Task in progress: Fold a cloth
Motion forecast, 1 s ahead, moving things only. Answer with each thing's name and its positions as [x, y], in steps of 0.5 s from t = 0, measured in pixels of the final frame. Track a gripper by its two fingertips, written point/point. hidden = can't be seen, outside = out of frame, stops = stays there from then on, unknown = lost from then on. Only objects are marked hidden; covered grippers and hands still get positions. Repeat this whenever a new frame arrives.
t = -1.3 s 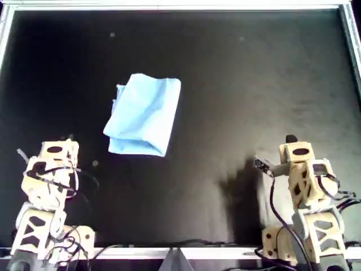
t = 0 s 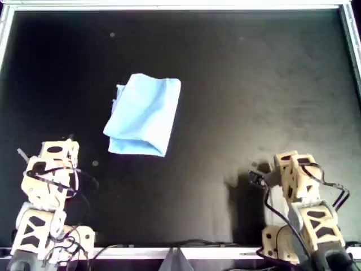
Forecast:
right gripper: [273, 164]/[272, 163] [270, 167]/[269, 165] [283, 148]/[282, 147]

